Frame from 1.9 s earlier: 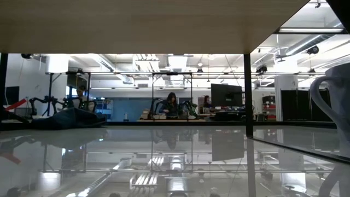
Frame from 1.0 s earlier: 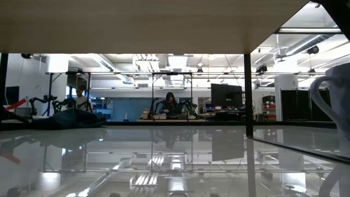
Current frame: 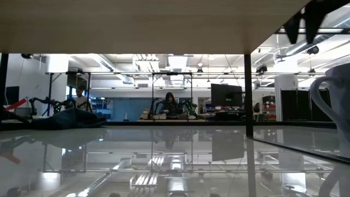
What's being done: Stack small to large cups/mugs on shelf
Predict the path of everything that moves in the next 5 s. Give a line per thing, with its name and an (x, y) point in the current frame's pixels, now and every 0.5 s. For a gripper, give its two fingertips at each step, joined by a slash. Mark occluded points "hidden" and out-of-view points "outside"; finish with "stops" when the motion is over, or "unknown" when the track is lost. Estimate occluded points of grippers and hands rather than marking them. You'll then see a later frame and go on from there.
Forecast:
lavender mug: (346, 103) (346, 103) (346, 103) (346, 103) (339, 103) (303, 101) (264, 100) (214, 104) (186, 102) (181, 109) (181, 111)
black robot gripper: (293, 44)/(310, 44) outside outside outside outside outside (278, 91)/(283, 92) (226, 97)/(230, 98) (194, 95)/(197, 96) (186, 101)/(190, 101) (186, 102)/(190, 103)

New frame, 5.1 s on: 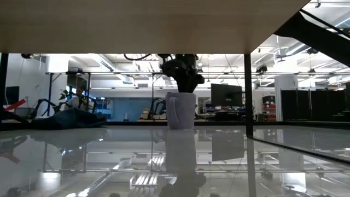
lavender mug: (181, 111) (181, 111) (181, 111) (181, 111) (183, 103) hidden hidden hidden hidden hidden hidden
black robot gripper: (186, 102)/(190, 103) (185, 86)/(193, 88) (187, 91)/(196, 93) (190, 101)/(199, 103) (193, 96)/(198, 97) outside outside outside outside outside outside

